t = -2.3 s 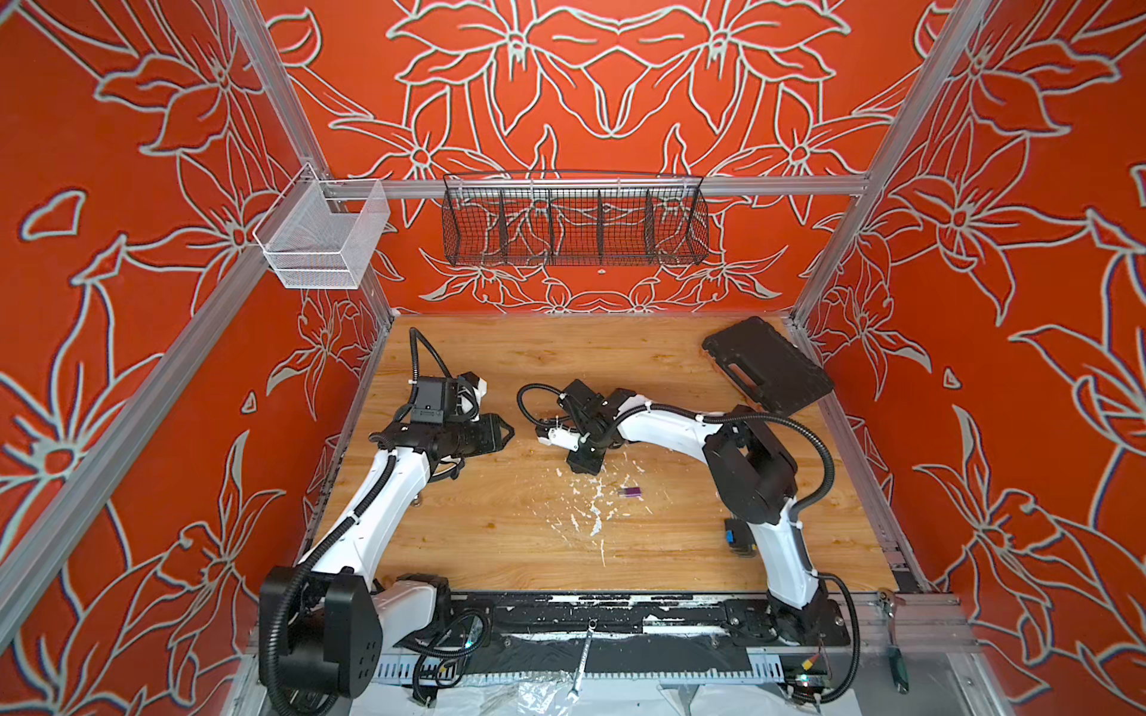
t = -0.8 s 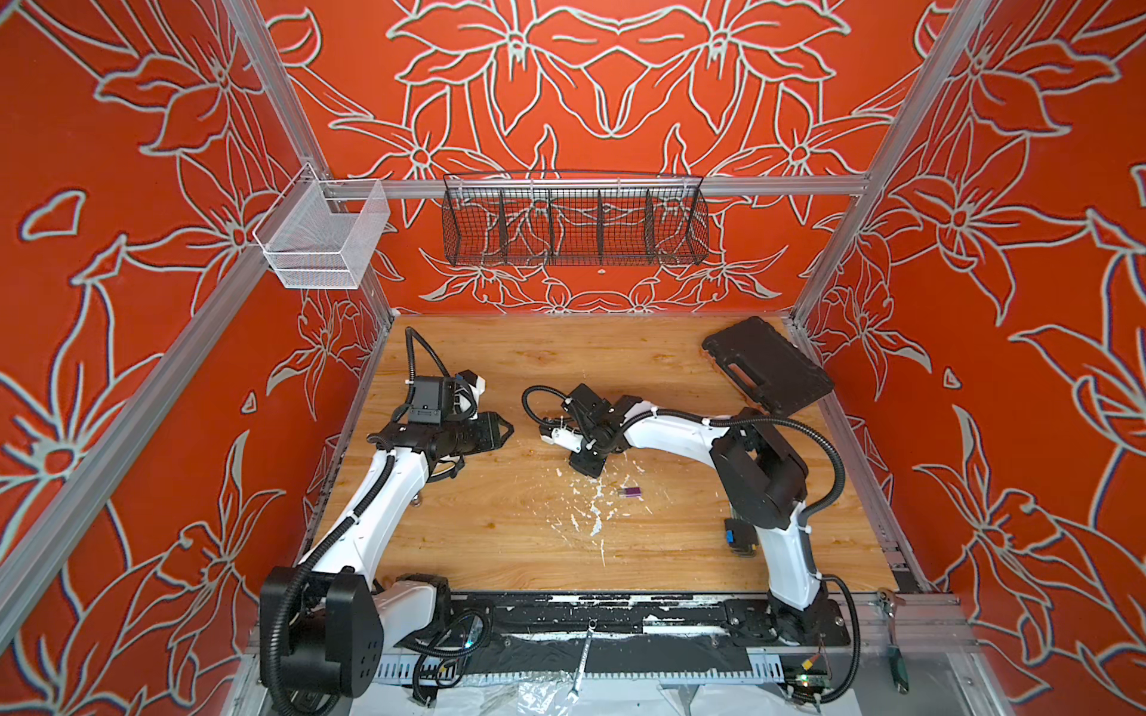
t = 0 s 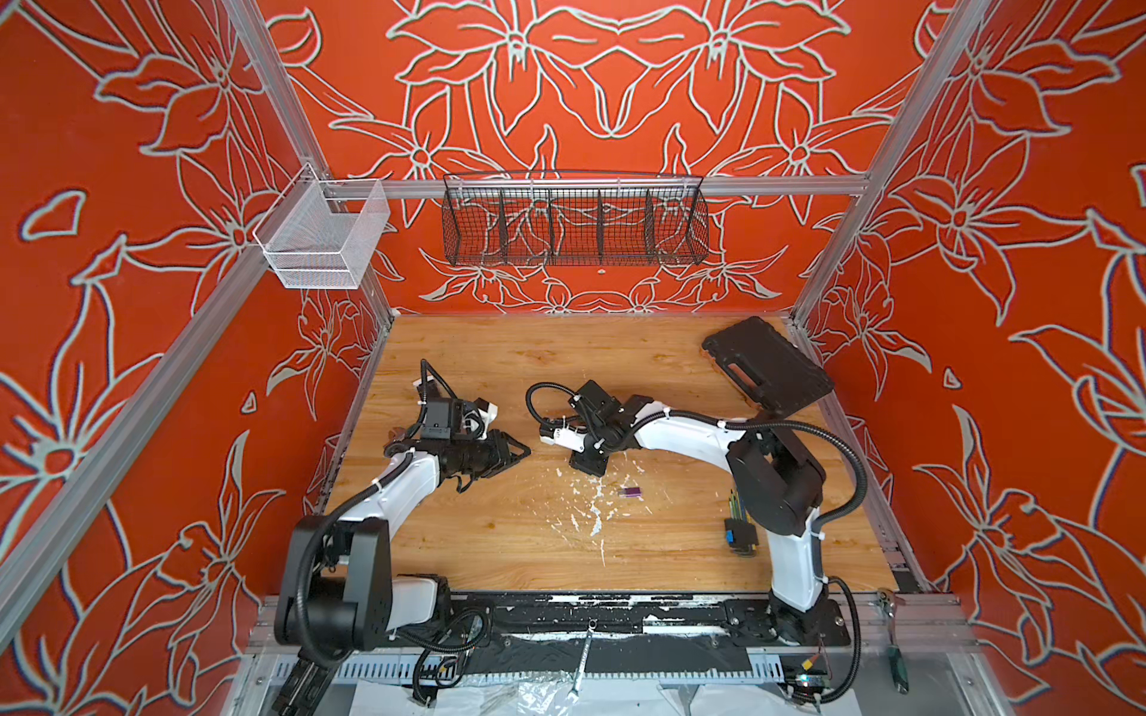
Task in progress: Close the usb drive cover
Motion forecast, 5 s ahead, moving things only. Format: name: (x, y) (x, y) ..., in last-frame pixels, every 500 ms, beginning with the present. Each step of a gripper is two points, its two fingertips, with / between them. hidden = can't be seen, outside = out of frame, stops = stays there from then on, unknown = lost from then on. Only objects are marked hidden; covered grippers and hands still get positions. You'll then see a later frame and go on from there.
black USB drive: hidden hidden hidden hidden hidden hidden hidden (569, 460) (594, 454) (625, 443) (634, 440)
left gripper: (532, 449)/(528, 455) (552, 444)/(544, 456) (564, 442)/(557, 453) (568, 442)/(563, 452) (572, 442)/(567, 450) (573, 441)/(569, 448) (573, 440)/(569, 447) (571, 440)/(568, 447) (569, 436)/(566, 442) (565, 429)/(565, 434) (566, 426)/(564, 430)
right gripper: (577, 467)/(596, 476) (573, 460)/(593, 471) (568, 455)/(587, 467) (566, 449)/(585, 462) (567, 445)/(585, 459) (568, 444)/(585, 457) (568, 447)/(583, 458) (568, 455)/(578, 463) (592, 450)/(600, 457) (624, 440)/(630, 445) (632, 437)/(638, 442)

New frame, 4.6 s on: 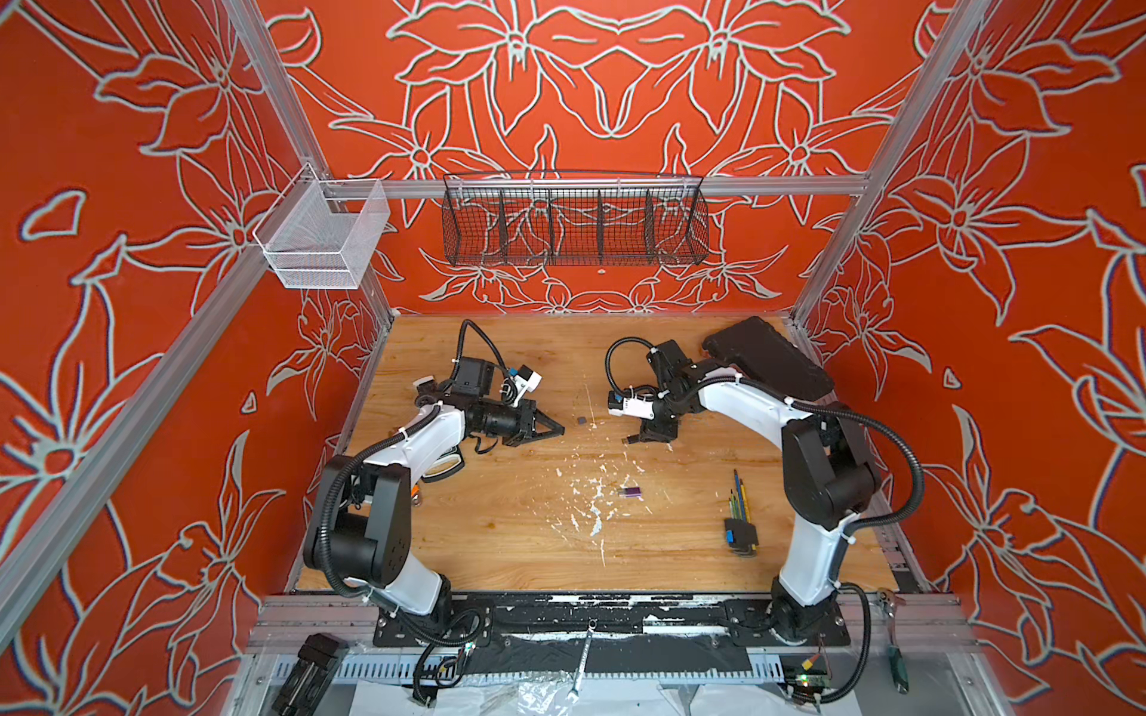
black USB drive: (634, 440) (633, 440) (632, 440) (632, 441) (632, 442) (626, 437) (619, 430) (609, 429) (598, 430) stops
right gripper: (632, 437)/(638, 442) (632, 437)/(638, 443) (630, 437)/(638, 444) (629, 438)/(638, 445) (629, 438)/(638, 446) (623, 433)/(632, 441) (617, 427)/(624, 434) (608, 425)/(614, 432) (597, 425)/(602, 434) (589, 426)/(593, 435) (589, 427)/(593, 435)

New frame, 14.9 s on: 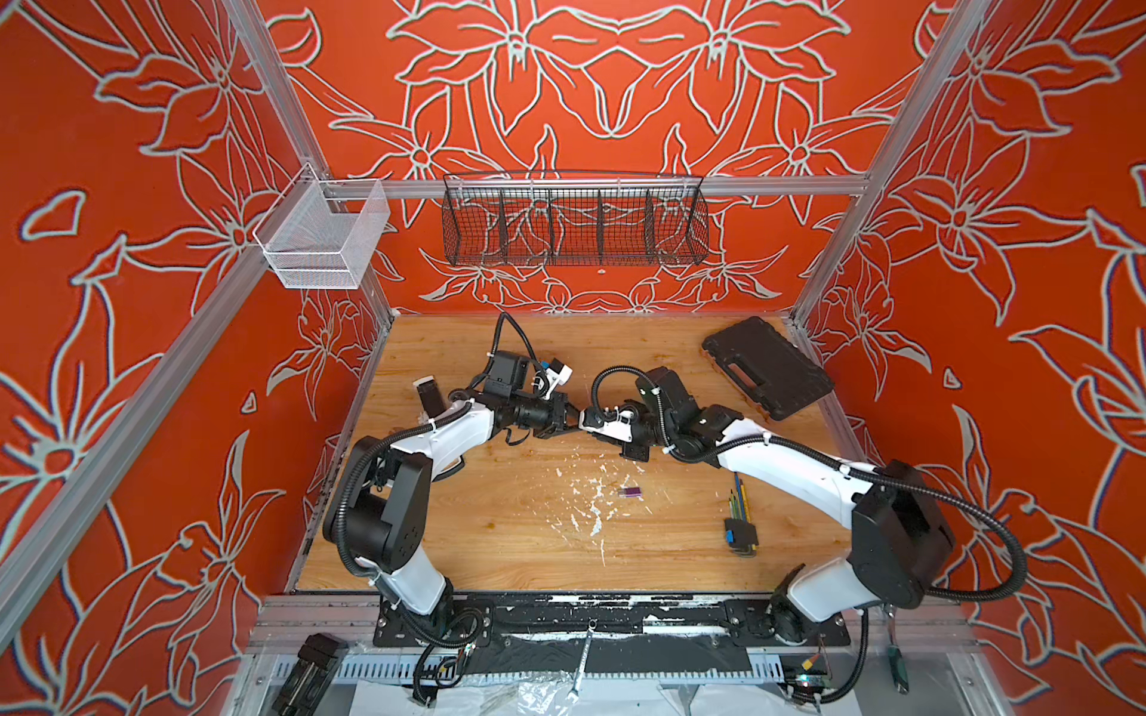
black USB drive: (591, 430) (589, 433) (596, 437) (592, 437) (589, 437) (589, 439) (589, 439) (591, 437) (593, 438) (594, 440) (607, 456)
left gripper: (589, 422)/(587, 430) (587, 428)/(585, 435) (589, 430)/(587, 435) (589, 430)/(587, 437) (587, 431)/(585, 437) (587, 431)/(585, 439) (591, 431)/(587, 440) (593, 431)/(589, 439) (585, 418)/(582, 426) (576, 405)/(574, 413) (559, 401)/(557, 407)
right gripper: (595, 426)/(596, 435) (593, 430)/(595, 439) (600, 433)/(602, 442) (596, 433)/(597, 442) (593, 433)/(595, 442) (593, 433)/(595, 442) (593, 433)/(595, 442) (595, 433)/(596, 442) (595, 435)/(597, 443) (595, 436)/(598, 444) (606, 453)/(611, 460)

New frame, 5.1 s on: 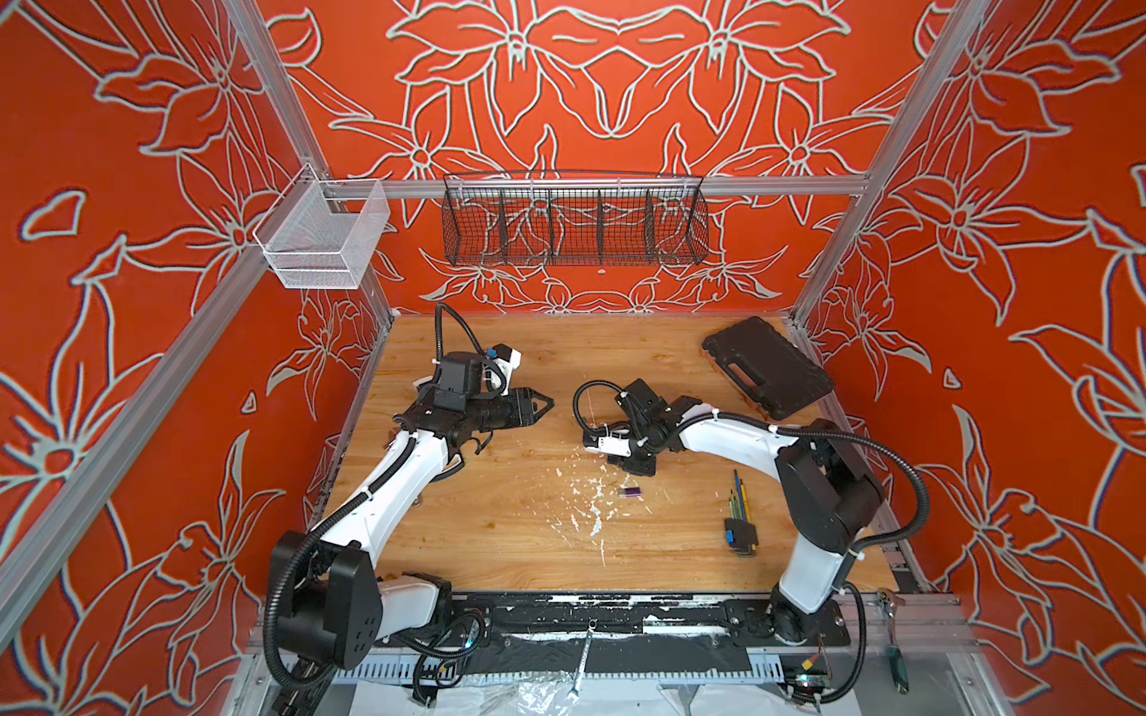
left gripper: (555, 401)/(553, 406) (547, 402)/(546, 407) (539, 402)/(538, 408) (534, 403)/(533, 409) stops
right gripper: (609, 456)/(614, 464) (598, 445)/(605, 450) (588, 433)/(596, 436) (578, 425)/(588, 427) (571, 425)/(582, 427) (571, 428)/(582, 430) (570, 428)/(580, 430) (572, 431)/(582, 432) (579, 433)/(588, 436) (581, 432)/(591, 436) (585, 422)/(599, 427)

